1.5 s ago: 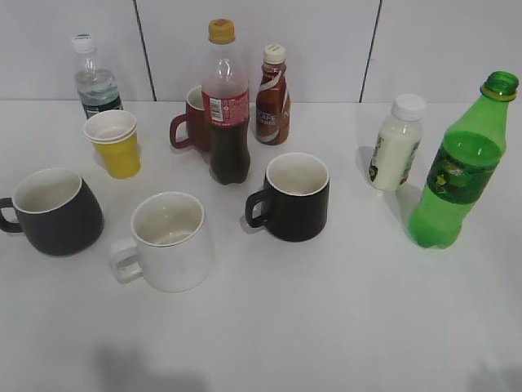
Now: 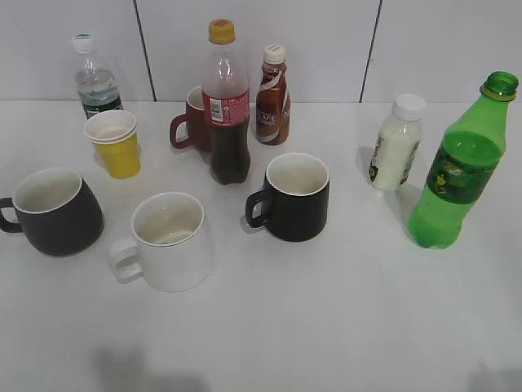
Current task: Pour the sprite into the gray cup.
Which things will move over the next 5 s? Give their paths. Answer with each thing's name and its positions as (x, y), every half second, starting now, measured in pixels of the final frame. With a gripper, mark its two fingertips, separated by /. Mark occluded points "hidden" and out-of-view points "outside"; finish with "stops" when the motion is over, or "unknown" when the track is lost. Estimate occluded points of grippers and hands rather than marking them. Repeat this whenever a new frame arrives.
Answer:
dark gray mug: (55, 212) (55, 212) (55, 212) (55, 212) (56, 210) (60, 207) (53, 205) (32, 155) (31, 141) (45, 152) (83, 171)
green Sprite bottle: (461, 166) (461, 166) (461, 166) (461, 166) (461, 166) (461, 166) (461, 166) (461, 166) (461, 166) (462, 164) (456, 153)
robot's left gripper: outside outside outside outside/(17, 234) outside/(21, 210) (20, 198)/(32, 200) (14, 195)/(18, 196) outside outside outside (36, 141)/(41, 143)
robot's right gripper: outside outside outside outside outside outside outside outside (482, 178)/outside (434, 187)/(487, 181) (424, 173)/(457, 167)

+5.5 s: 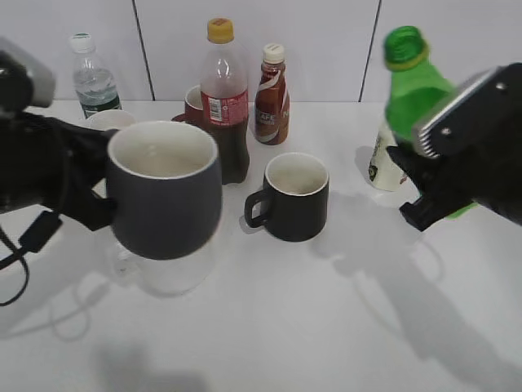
dark gray mug: (162, 189) (220, 216) (240, 226) (246, 227) (250, 227) (249, 217) (179, 174) (70, 155) (50, 190) (58, 212) (58, 216)
green Sprite bottle: (431, 124) (384, 100) (371, 97) (370, 92) (369, 88) (368, 97) (415, 111) (483, 113) (477, 118) stops
robot's left gripper: (127, 146)/(131, 148) (189, 177)/(192, 181) (208, 168)/(211, 171) (217, 169)/(220, 172) (217, 169)/(220, 172) (217, 168)/(220, 172) (167, 120)/(170, 122) outside (12, 188)/(16, 189) (18, 200)/(25, 201) (10, 210)/(24, 211)
robot's right gripper: (396, 151)/(429, 123) (360, 109)/(381, 65) (356, 108)/(368, 62) (360, 96)/(366, 49) (361, 92)/(367, 45) (357, 98)/(368, 50) (356, 109)/(393, 83) (451, 130)/(490, 124) (433, 132)/(470, 124) (427, 133)/(463, 125) (427, 133)/(463, 125)

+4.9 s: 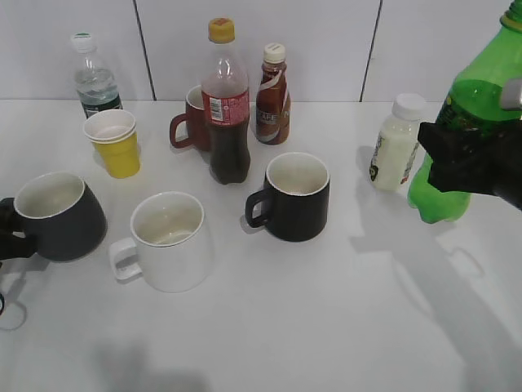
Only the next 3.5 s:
green Sprite bottle: (473, 118) (476, 123) (468, 149) (460, 169) stops
robot's left gripper: (11, 210)/(23, 212) (0, 230)/(23, 233) outside/(5, 221) outside outside outside stops
robot's right gripper: (427, 133)/(463, 125) (427, 133)/(464, 125) (434, 155)/(469, 151) (423, 179)/(462, 174) (455, 47)/(519, 37) outside outside outside

